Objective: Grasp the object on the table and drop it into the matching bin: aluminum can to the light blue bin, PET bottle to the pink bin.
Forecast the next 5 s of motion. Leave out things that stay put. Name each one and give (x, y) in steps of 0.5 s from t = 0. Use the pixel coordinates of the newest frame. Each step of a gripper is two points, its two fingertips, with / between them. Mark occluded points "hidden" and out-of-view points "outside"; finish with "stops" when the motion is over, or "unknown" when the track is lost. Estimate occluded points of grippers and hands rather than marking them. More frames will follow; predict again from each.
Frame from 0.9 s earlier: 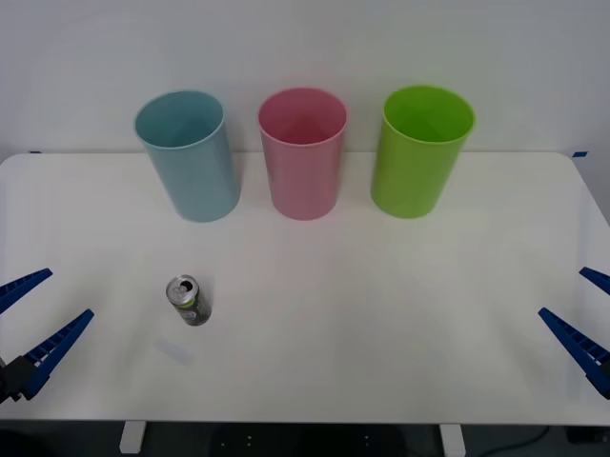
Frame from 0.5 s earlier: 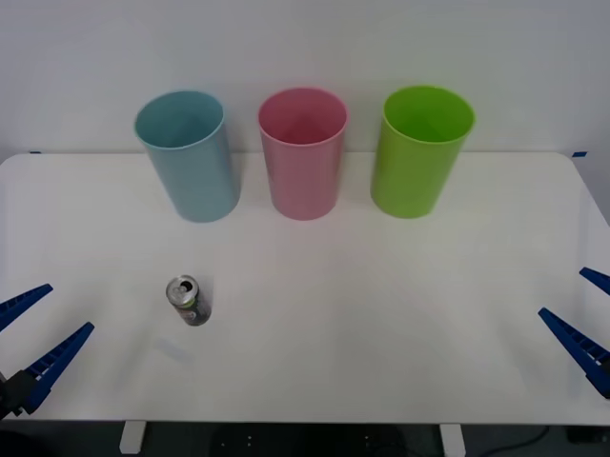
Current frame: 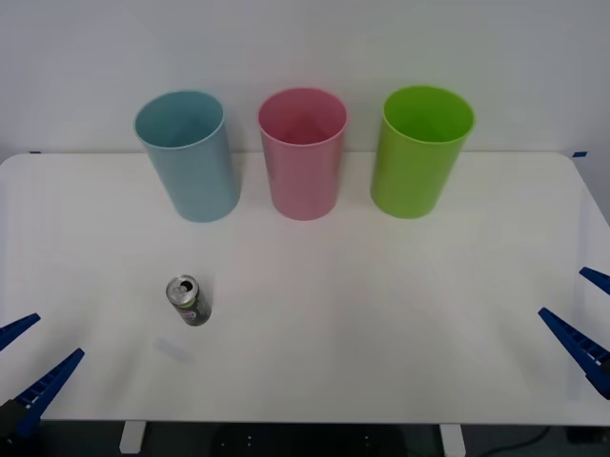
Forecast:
aluminum can: (189, 301) (189, 301) (189, 301) (189, 301) (189, 301) (189, 301) (189, 301) (188, 301) (183, 299) (182, 288) (157, 268)
robot's left gripper: (77, 354)/(35, 323) (96, 376)/(50, 348) (132, 363)/(86, 336) (162, 342)/(117, 319) (179, 325)/(135, 304) (193, 309)/(150, 288) (208, 298)/(167, 277) (213, 295)/(173, 274) (197, 288)/(188, 282) (192, 275)/(190, 274) (185, 258)/(183, 256)

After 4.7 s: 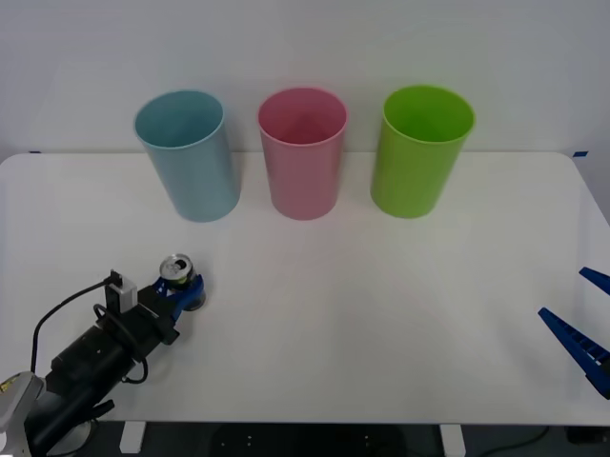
aluminum can: (183, 283) (145, 261) (107, 236) (80, 190) (86, 126) (110, 93) (139, 74) (149, 69) (158, 66) hidden hidden
robot's left gripper: (195, 270)/(192, 269) (169, 248)/(166, 247) (117, 220)/(115, 219) (90, 171)/(87, 170) (93, 106)/(90, 106) (122, 70)/(119, 70) (150, 59)/(147, 58) (166, 55)/(163, 54) (174, 55)/(155, 53) (190, 55)/(140, 49) (175, 65)/(129, 61)

